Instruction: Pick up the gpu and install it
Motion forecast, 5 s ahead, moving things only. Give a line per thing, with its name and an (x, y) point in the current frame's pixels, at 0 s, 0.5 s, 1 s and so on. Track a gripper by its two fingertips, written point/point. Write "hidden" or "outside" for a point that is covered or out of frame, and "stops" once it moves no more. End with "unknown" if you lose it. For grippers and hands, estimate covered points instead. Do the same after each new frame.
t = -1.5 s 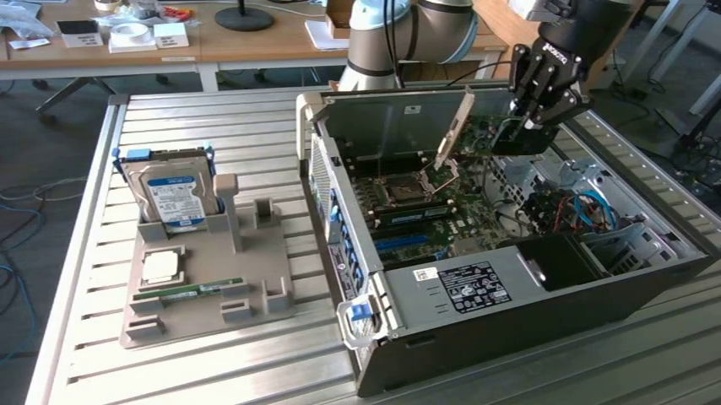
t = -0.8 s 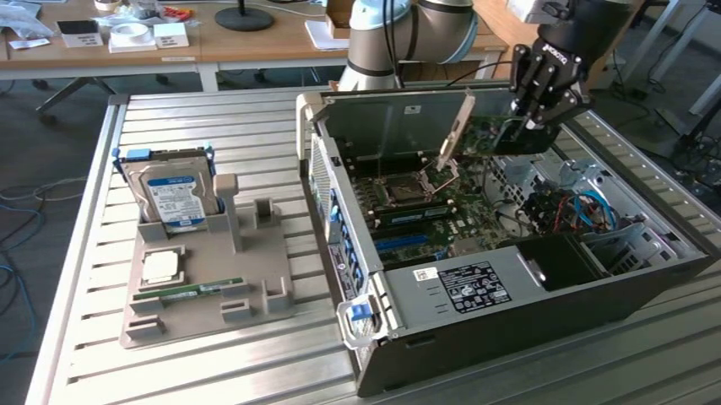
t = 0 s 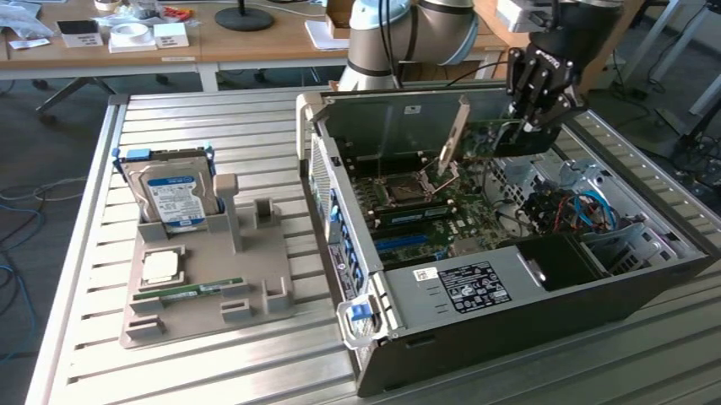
graphics card: (498, 138) (493, 139) (487, 141) (482, 142) (477, 143) (471, 145) (465, 148) (459, 150) (454, 155) (451, 159) (448, 164)
gripper: (513, 131)/(519, 140) (508, 133)/(514, 141) (507, 133)/(513, 141) (499, 135)/(505, 143) (489, 136)/(495, 144) (481, 137)/(487, 145) (475, 138)/(480, 147) (471, 144)/(476, 152) (467, 149)/(473, 158) (463, 153)/(468, 162) (460, 158)/(466, 167)

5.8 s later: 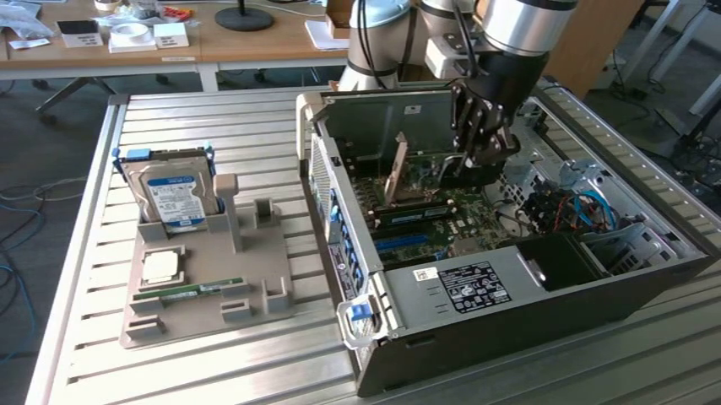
graphics card: (445, 171) (443, 175) (442, 177) (442, 179) (439, 182) (437, 187) (434, 191) (430, 195) (426, 200) (422, 204) (420, 207)
gripper: (458, 165)/(463, 174) (456, 170)/(461, 179) (456, 170)/(461, 179) (456, 172)/(461, 180) (454, 175)/(459, 184) (453, 178)/(458, 187) (449, 182)/(455, 191) (443, 188)/(449, 196) (438, 192)/(444, 201) (433, 197)/(438, 206) (431, 200)/(436, 209)

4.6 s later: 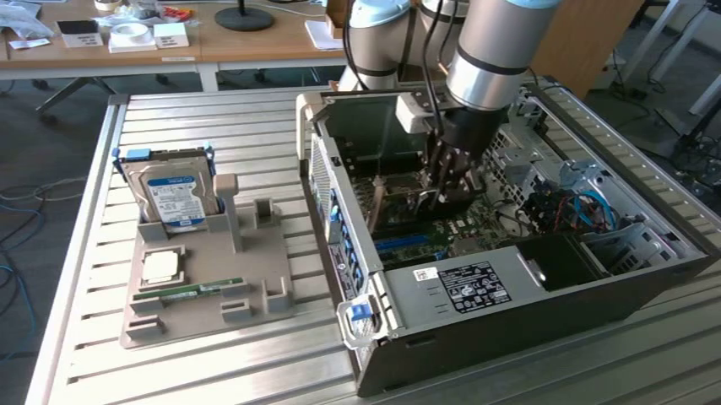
graphics card: (421, 205) (419, 208) (419, 208) (418, 210) (415, 213) (412, 215) (409, 216) (407, 217) stops
gripper: (433, 198)/(438, 207) (430, 201)/(435, 210) (430, 201)/(435, 210) (428, 203)/(433, 212) (426, 207)/(431, 216) (424, 208)/(429, 217) (421, 210)/(426, 219) stops

